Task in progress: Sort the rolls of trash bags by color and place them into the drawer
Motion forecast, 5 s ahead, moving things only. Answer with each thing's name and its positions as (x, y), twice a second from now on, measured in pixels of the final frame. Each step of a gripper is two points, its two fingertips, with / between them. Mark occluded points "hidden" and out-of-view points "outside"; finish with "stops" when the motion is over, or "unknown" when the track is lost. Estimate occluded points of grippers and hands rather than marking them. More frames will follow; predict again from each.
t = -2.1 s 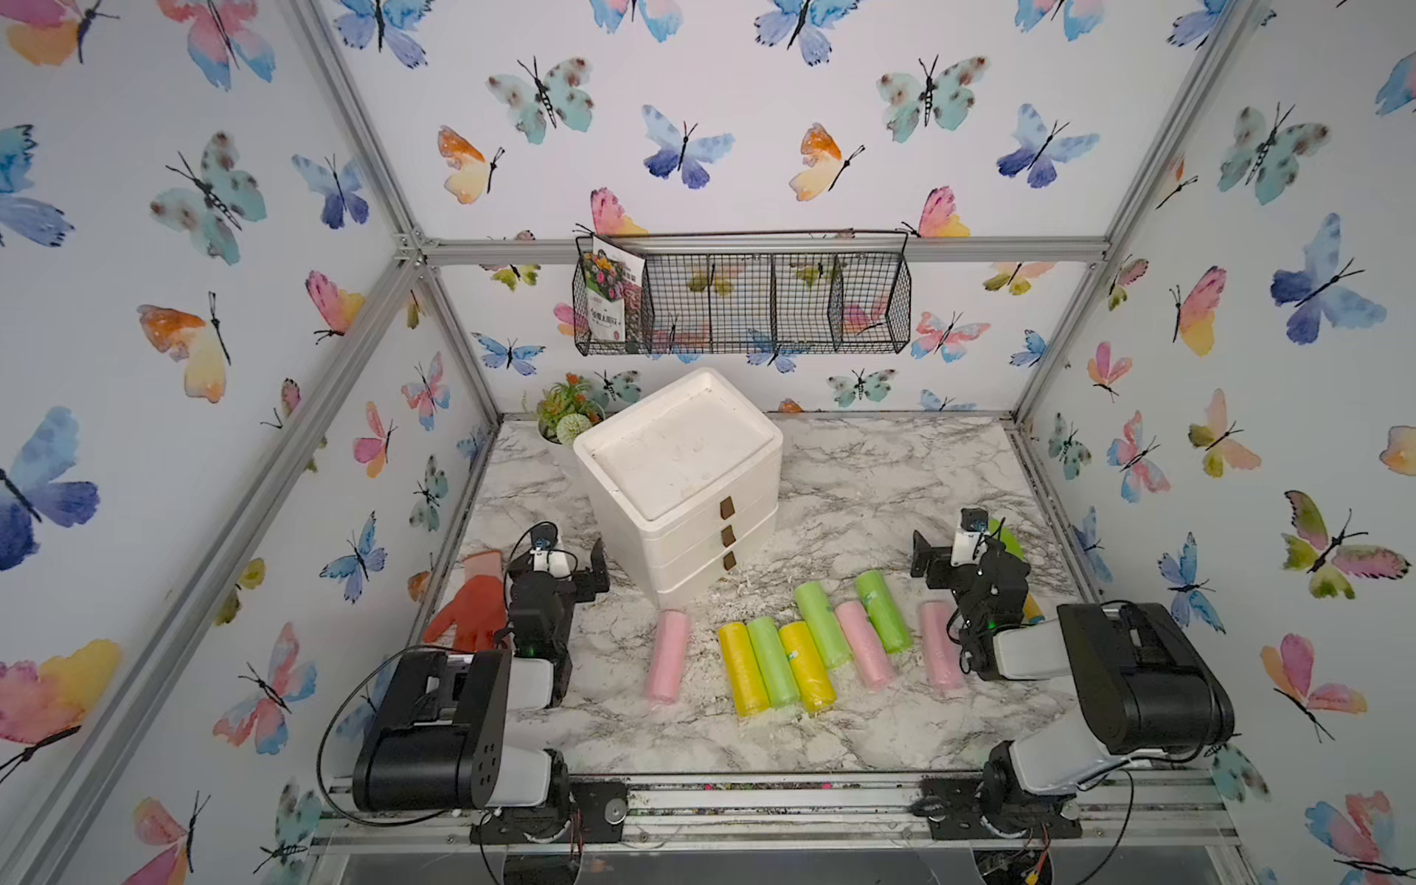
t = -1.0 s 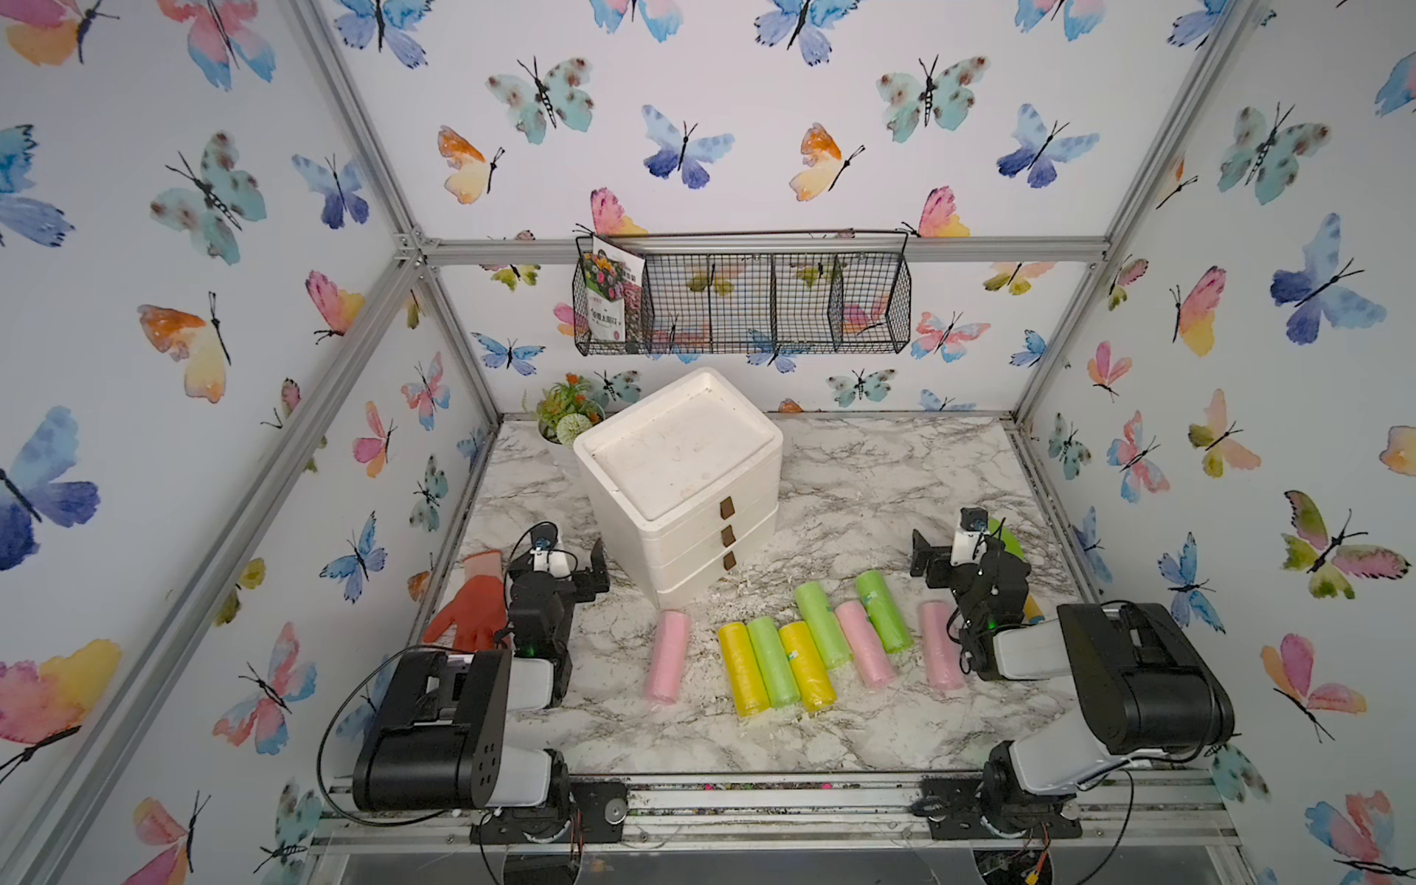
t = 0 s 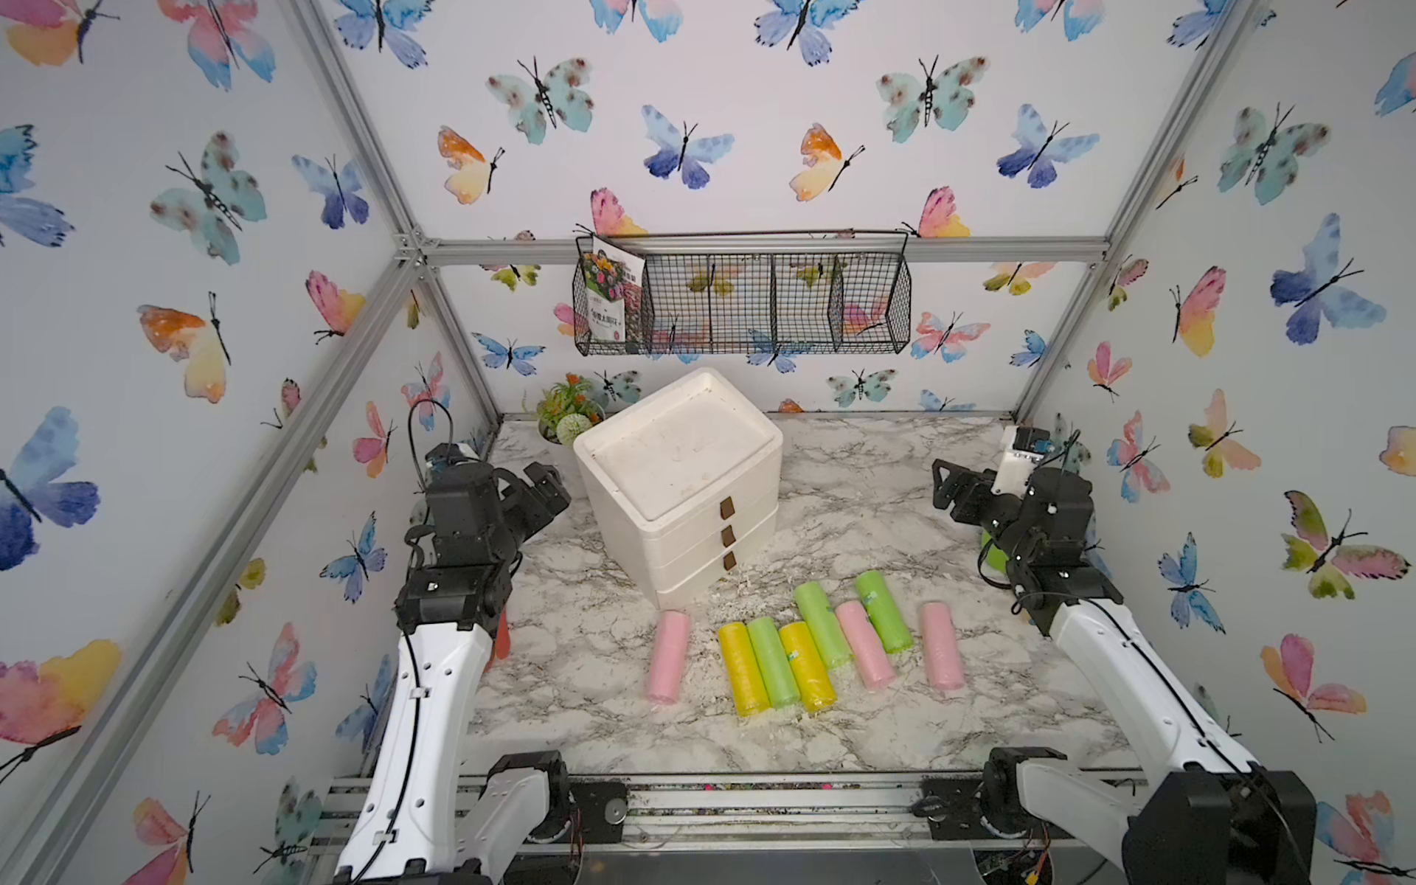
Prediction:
left gripper: (487, 467)/(544, 465) (542, 439)/(596, 441) (564, 428)/(613, 445) (573, 423)/(617, 449) stops
right gripper: (936, 460)/(1027, 449) (910, 497)/(992, 477) (903, 508)/(981, 484) (901, 511)/(977, 486) (876, 524)/(938, 493) (788, 524)/(845, 507) (759, 527)/(810, 511) (734, 520)/(777, 507) (725, 521)/(757, 507) (718, 521)/(742, 507) (721, 520)/(736, 511)

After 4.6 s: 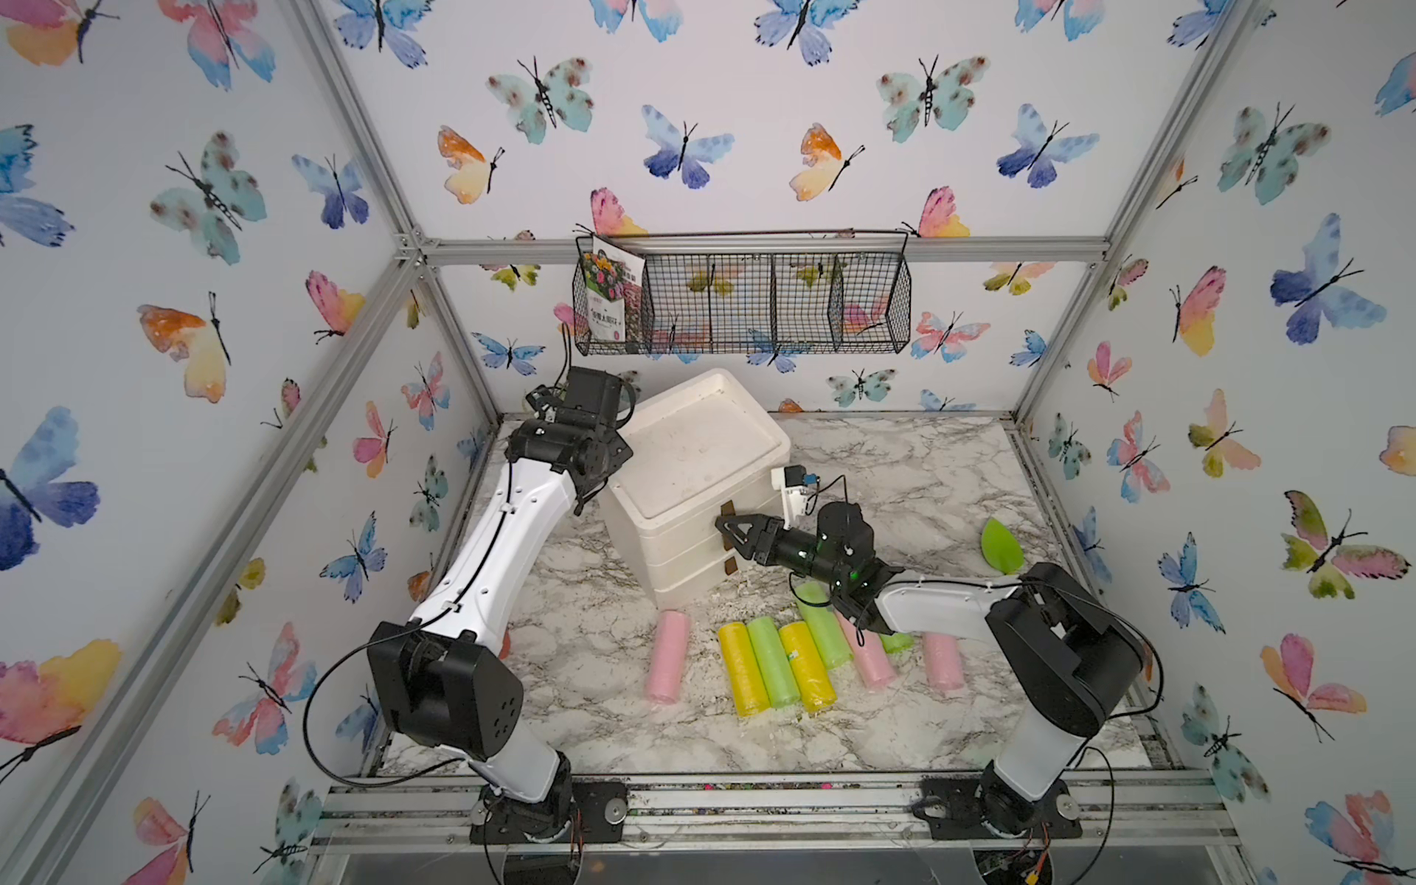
white drawer with brown handle: (695, 473) (695, 473) (701, 481) (717, 499) (730, 513) stops
bright green trash bag roll: (883, 611) (883, 611) hidden hidden (883, 611) (883, 611) (883, 611) (883, 611) (883, 611) (885, 601) (889, 552)
right gripper: (717, 522)/(739, 509) (723, 519)/(734, 512) (735, 523)/(741, 519) (756, 541)/(762, 537) (773, 560)/(780, 555) (799, 577)/(815, 569) (844, 593)/(876, 583) (861, 594)/(898, 586) (863, 596)/(902, 590) (867, 592)/(901, 586) (873, 541)/(908, 538)

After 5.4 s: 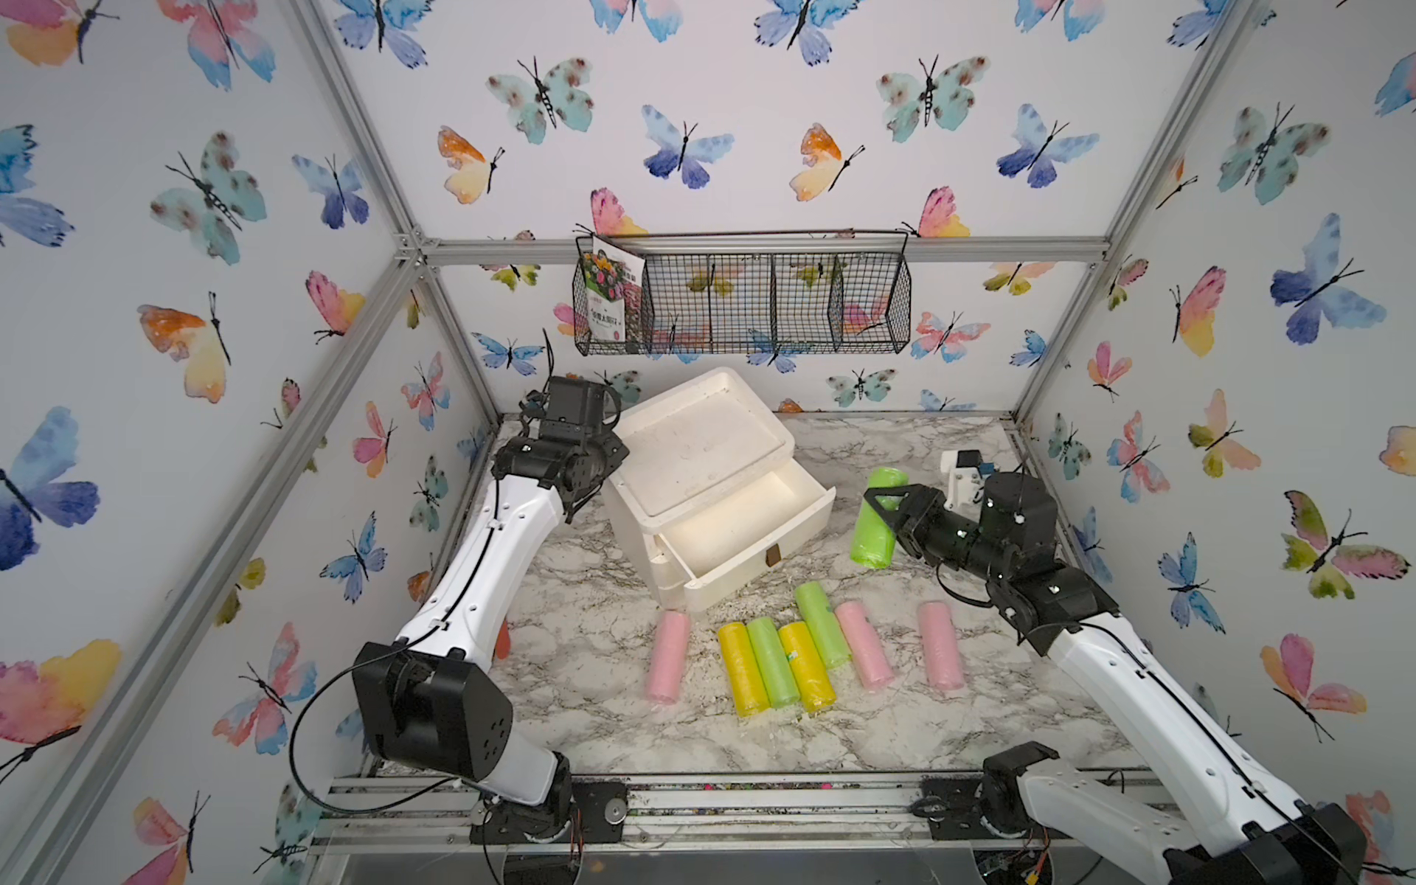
bright green trash bag roll: (878, 518) (820, 501) (787, 494) (762, 499) (744, 509) (728, 518) stops
right gripper: (867, 496)/(903, 498) (811, 477)/(844, 484) (781, 471)/(811, 485) (768, 477)/(798, 492) (782, 494)/(818, 502) (797, 519)/(837, 520) (818, 597)/(857, 590) (815, 625)/(855, 615) (808, 629)/(847, 620) stops

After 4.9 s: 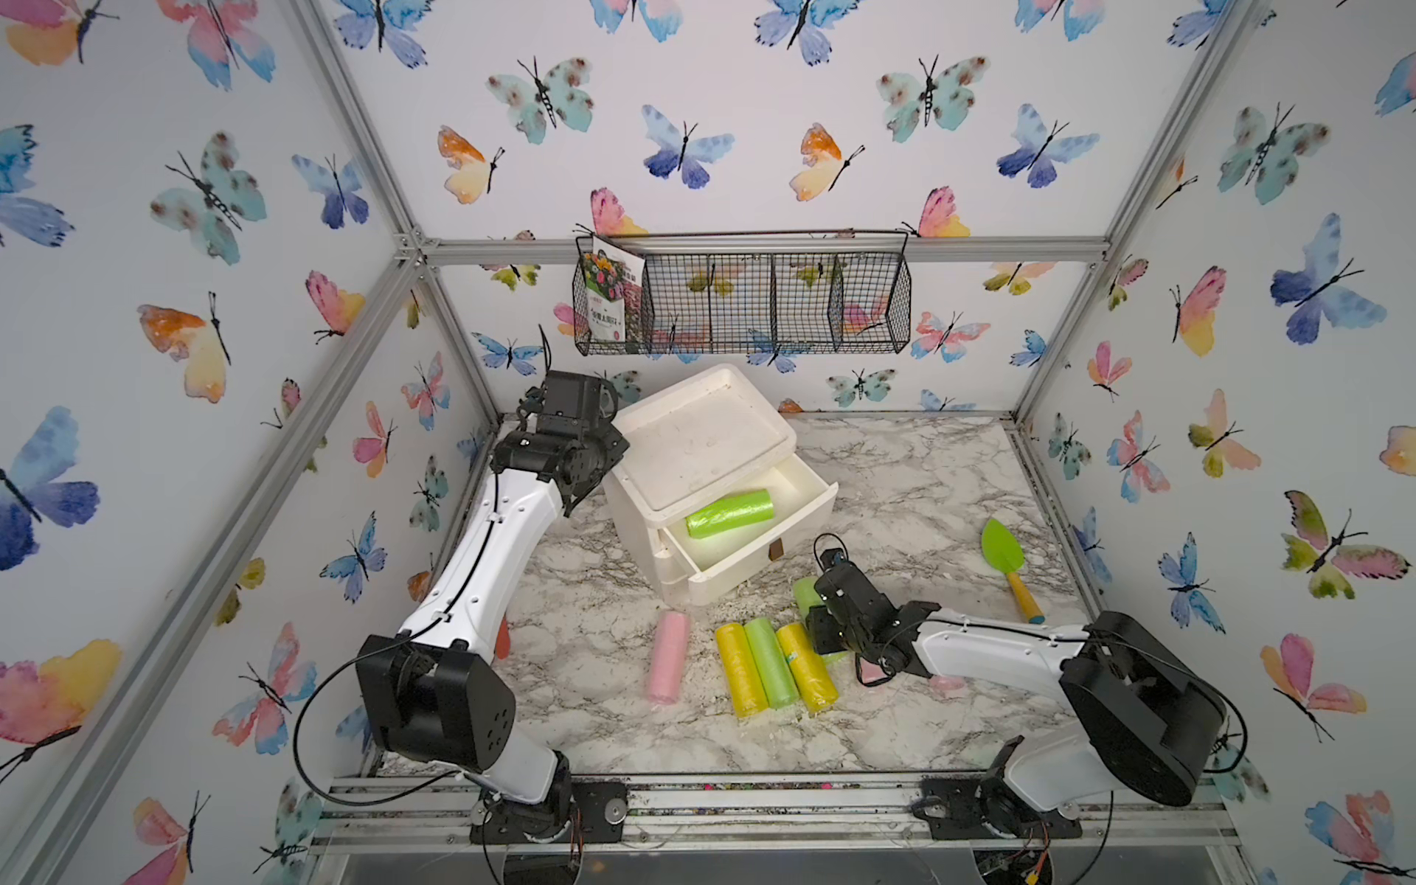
light green trash bag roll: (821, 622) (847, 624) (821, 542) (808, 511) (772, 496) (752, 522) stops
right gripper: (808, 628)/(839, 619) (834, 628)/(867, 622) (812, 540)/(843, 540) (801, 500)/(830, 513) (774, 478)/(796, 500) (768, 492)/(797, 518) (768, 587)/(803, 582) (766, 643)/(803, 636) (760, 667)/(798, 658) stops

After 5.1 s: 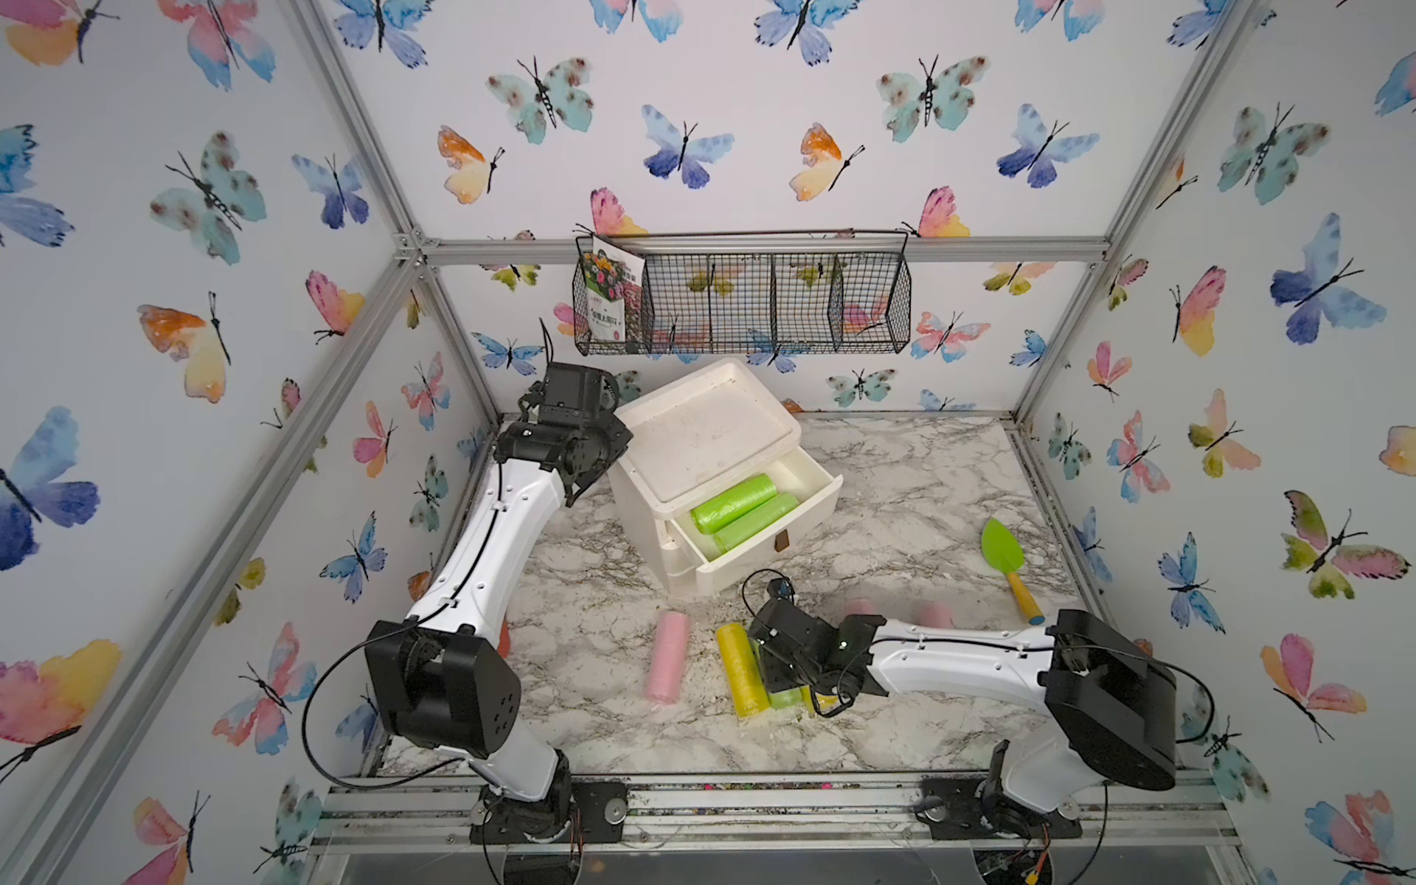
light green trash bag roll: (774, 662) (790, 644) (796, 582) (801, 518) (777, 502) (752, 506) (741, 509) stops
right gripper: (759, 668)/(792, 659) (779, 646)/(810, 639) (792, 577)/(821, 582) (796, 513)/(821, 531) (779, 493)/(801, 516) (768, 487)/(794, 515) (752, 454)/(781, 482) (748, 453)/(773, 474) (757, 485)/(774, 498) (807, 532)/(815, 542) (801, 553)/(808, 559)

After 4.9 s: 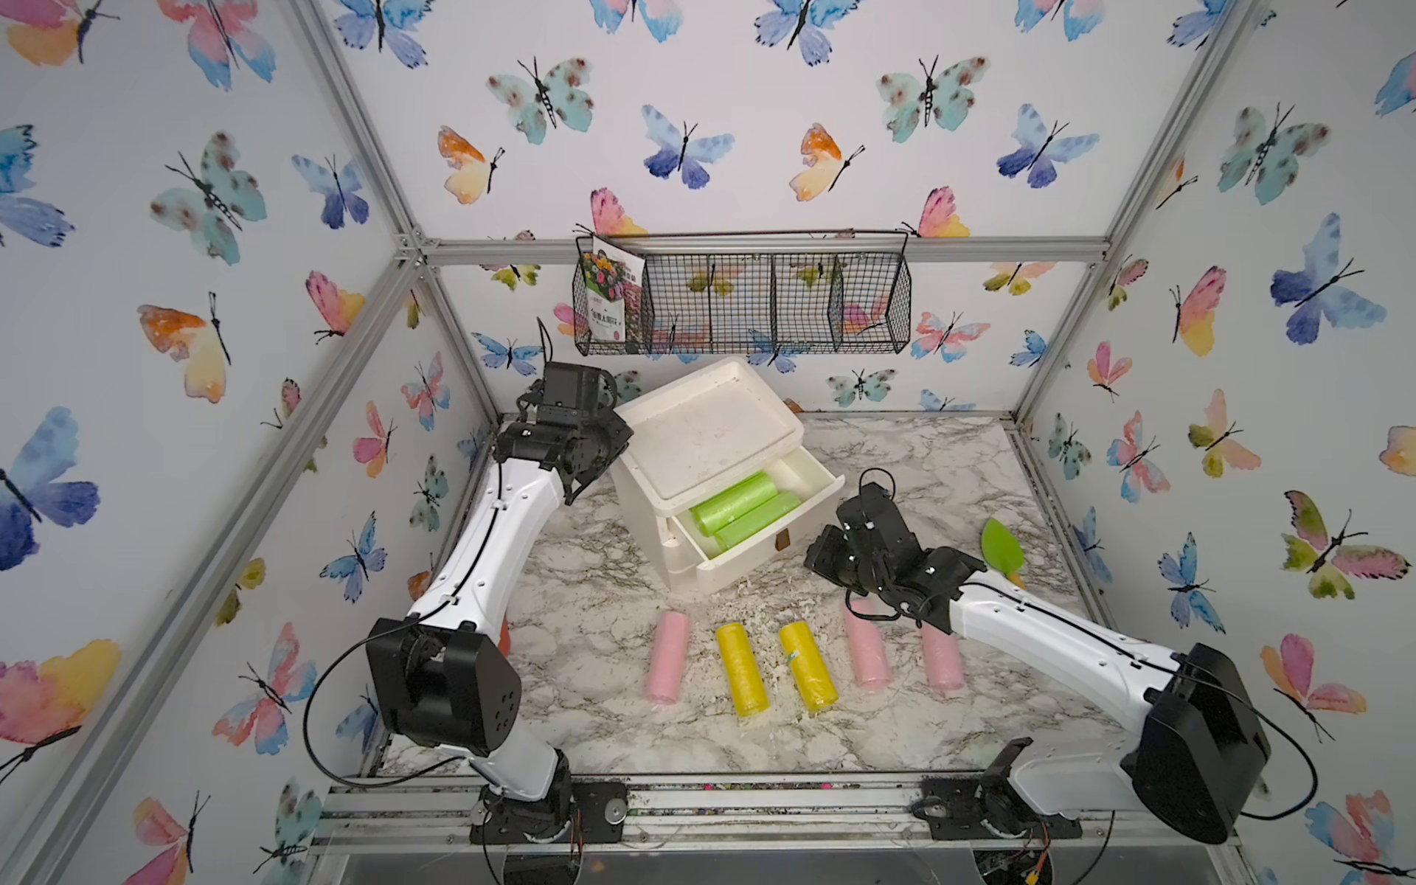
white drawer with brown handle: (739, 502) (738, 490) (716, 466) (704, 454) stops
light green trash bag roll: (757, 520) (755, 505) (732, 485) hidden hidden hidden hidden hidden hidden hidden hidden
right gripper: (805, 558)/(812, 564) (777, 525)/(784, 529) (758, 502)/(765, 506) (748, 503)/(755, 506) (780, 574)/(798, 563) (763, 558)/(787, 546) (753, 532)/(776, 523) (743, 518)/(762, 509) (738, 520)/(756, 509) stops

